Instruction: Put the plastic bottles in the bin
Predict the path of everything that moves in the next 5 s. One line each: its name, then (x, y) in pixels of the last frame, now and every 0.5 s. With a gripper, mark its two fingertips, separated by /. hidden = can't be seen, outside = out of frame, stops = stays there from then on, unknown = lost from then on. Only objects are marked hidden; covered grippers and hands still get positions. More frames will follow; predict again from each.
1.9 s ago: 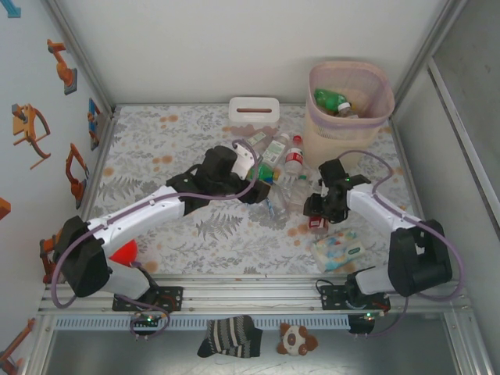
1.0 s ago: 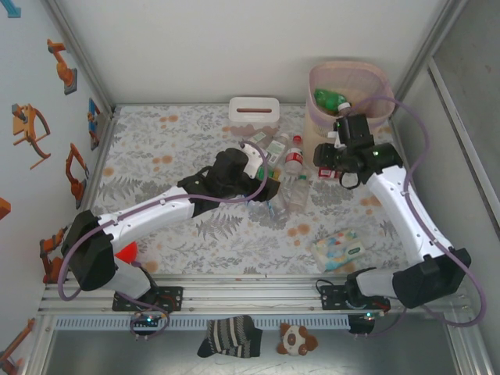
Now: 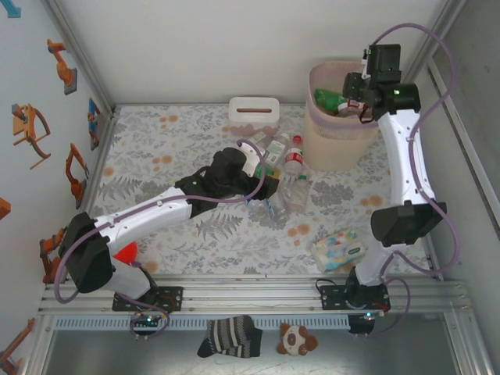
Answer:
amber bottle with red label: (355, 95) (356, 99) (357, 105) (357, 107) (356, 110) (357, 112) (357, 112) (358, 112) (359, 112) stops
robot's left gripper: (258, 168)/(276, 180) (255, 168)/(274, 180) (255, 168)/(274, 180) (254, 168)/(273, 179) (252, 167)/(271, 178) (252, 166)/(271, 177) (252, 166)/(271, 177) (252, 166)/(271, 177) (245, 166)/(265, 177) (234, 166)/(254, 175) (219, 168)/(239, 175)
robot's right gripper: (351, 85)/(370, 87) (352, 86)/(372, 83) (356, 102)/(375, 98) (354, 113)/(373, 110) (349, 113)/(371, 112) (353, 103)/(380, 103) (361, 95)/(374, 95) (350, 112)/(361, 112) (351, 109)/(361, 110) (349, 97)/(362, 97) (321, 138)/(333, 138)

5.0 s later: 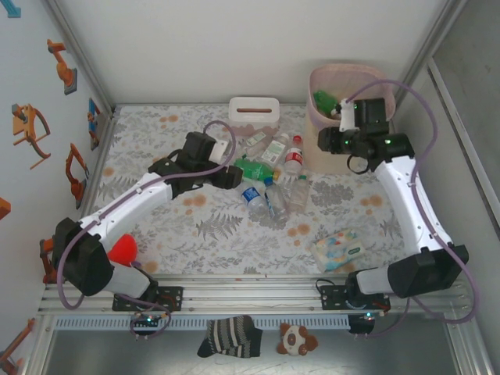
clear bottle with green neck band: (299, 194) (299, 194) (299, 194) (299, 194) (299, 194) (299, 194) (304, 171) (309, 143) (327, 112) (340, 88) (331, 97)
robot's left gripper: (219, 168)/(239, 175) (211, 158)/(228, 175) (203, 149)/(218, 168) (198, 146)/(213, 165) (195, 149)/(212, 167) stops
robot's right gripper: (321, 139)/(332, 139) (310, 167)/(322, 167) (301, 184)/(317, 184) (293, 189)/(314, 190) (291, 191)/(310, 193) (293, 191)/(308, 193) (301, 186)/(316, 188) (304, 145)/(320, 146) (327, 94)/(343, 98) (333, 90)/(346, 95) (322, 101)/(334, 105)

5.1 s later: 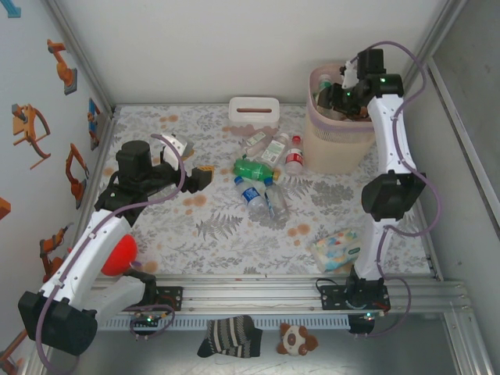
clear bottle with green neck band: (330, 98) (328, 103) (326, 106) stops
clear bottle with blue cap: (275, 199) (275, 199) (275, 199) (275, 199) (275, 199) (275, 199) (275, 199) (277, 199) (278, 199) (279, 197) (282, 181)
robot's right gripper: (320, 103)/(332, 108) (314, 111)/(328, 116) (316, 104)/(333, 111) (322, 93)/(338, 99) (315, 110)/(332, 114) (292, 155)/(308, 155) (273, 188)/(288, 185) (268, 195)/(285, 191) (267, 199)/(285, 194) (269, 200)/(285, 196) (271, 191)/(286, 187)

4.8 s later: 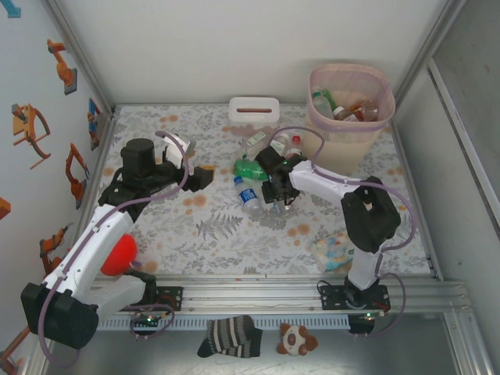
clear bottle with blue cap: (280, 195) (286, 162) (291, 129) (319, 110) (346, 91) (346, 94) (341, 101) (341, 104) (339, 109) (336, 111) (335, 112)
robot's right gripper: (270, 197)/(285, 193) (270, 172)/(286, 169) (285, 132)/(303, 130) (325, 92)/(344, 92) (344, 80)/(361, 83) (335, 96)/(350, 99) (331, 101)/(345, 104) (335, 104)/(350, 106) (328, 111)/(348, 113) (332, 102)/(353, 105) (335, 93)/(355, 97)

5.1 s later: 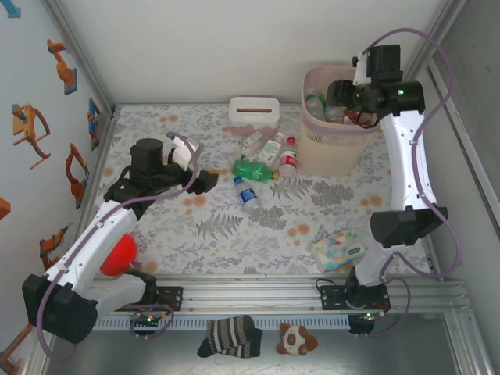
clear bottle with large white label: (270, 150) (270, 150) (270, 150) (270, 150) (270, 150) (270, 150) (270, 149) (270, 147) (271, 141) (280, 132) (302, 118)
robot's right gripper: (331, 96)/(351, 99) (296, 123)/(314, 124) (269, 144)/(285, 143) (260, 150)/(276, 152) (258, 151)/(275, 154) (257, 148)/(276, 152) (258, 149)/(278, 153) (257, 151)/(276, 155) (260, 152)/(276, 155) (263, 130)/(280, 133) (268, 106)/(287, 108)

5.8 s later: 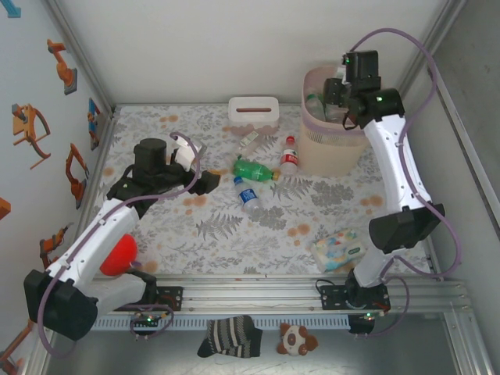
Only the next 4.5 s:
clear bottle with large white label: (337, 95) (345, 102) (354, 109) (358, 112) (361, 112) stops
robot's right gripper: (331, 89)/(352, 91) (351, 111)/(372, 111) (348, 115)/(369, 115) (345, 113)/(370, 113) (351, 106)/(376, 108) (358, 102)/(367, 103) (355, 109)/(361, 109) (359, 104)/(368, 106) (332, 110)/(341, 111) (284, 135)/(293, 134)

